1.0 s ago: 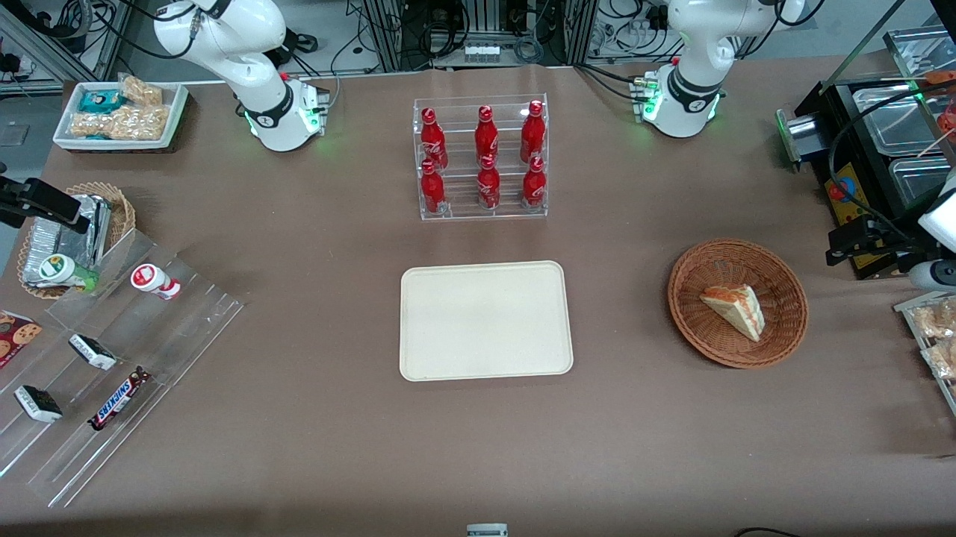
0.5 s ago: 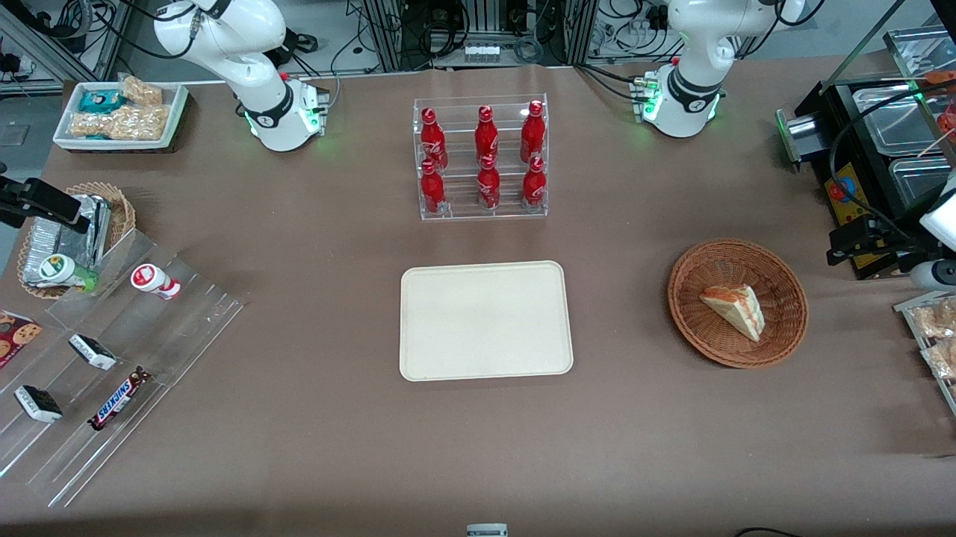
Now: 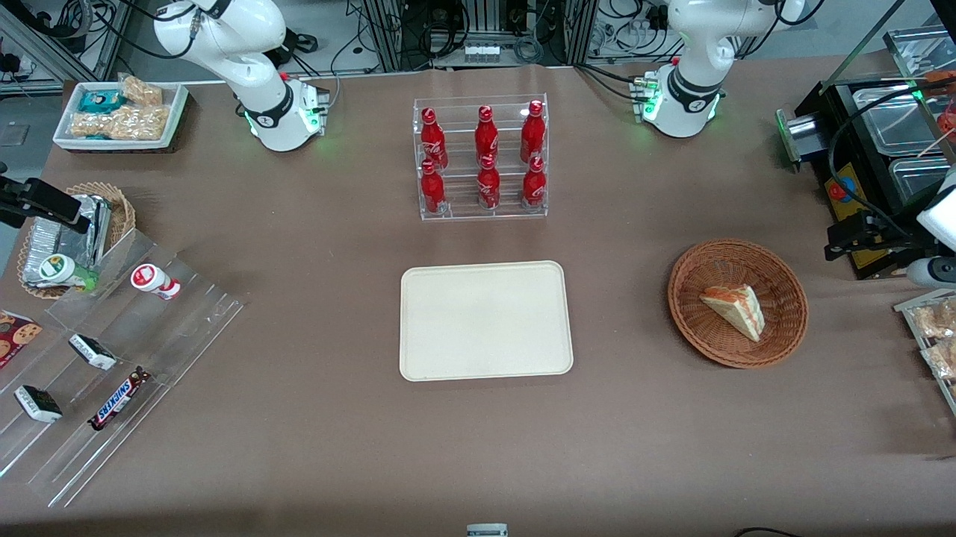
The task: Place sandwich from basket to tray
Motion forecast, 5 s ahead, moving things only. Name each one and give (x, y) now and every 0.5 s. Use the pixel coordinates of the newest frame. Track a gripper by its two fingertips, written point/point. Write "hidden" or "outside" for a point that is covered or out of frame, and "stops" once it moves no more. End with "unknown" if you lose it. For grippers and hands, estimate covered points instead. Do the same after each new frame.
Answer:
triangular sandwich: (735, 310) (735, 310) (735, 310) (735, 310) (735, 310) (730, 315) (682, 317) (586, 316) (520, 324) (487, 328) (487, 328)
gripper: (829, 255)/(895, 260) (803, 250)/(861, 255) (765, 286)/(813, 280) (748, 307)/(776, 279) (736, 316)/(749, 284) (736, 312)/(741, 301) (694, 311)/(698, 306) (578, 304)/(583, 302) (506, 315)/(513, 314) (488, 313)/(494, 312) (473, 317)/(500, 311)

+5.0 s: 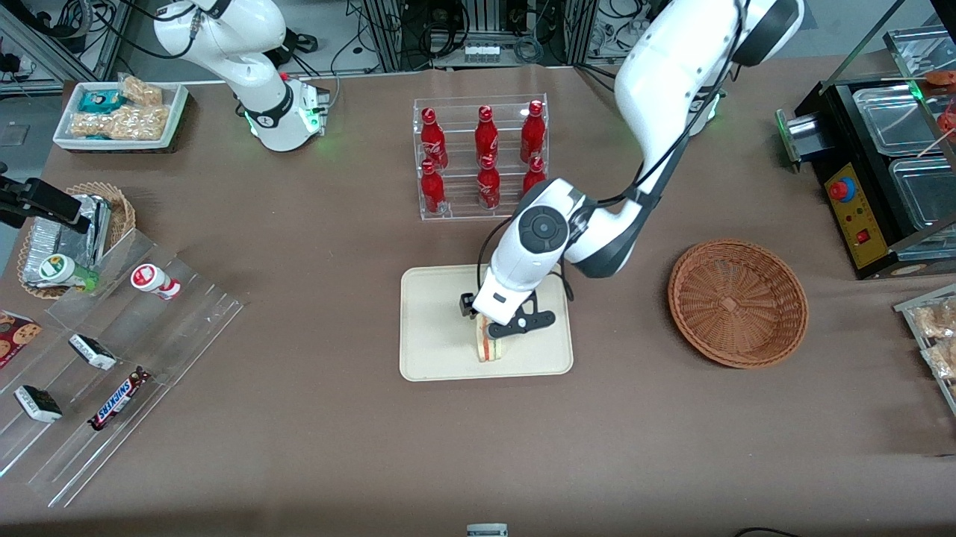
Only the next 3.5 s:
gripper: (473, 316)/(502, 309) (552, 303)/(599, 294) (658, 304)/(705, 294) (729, 277)/(781, 276) (779, 246)/(838, 246) (775, 236)/(837, 239) (760, 229)/(818, 233) (758, 224)/(816, 227)

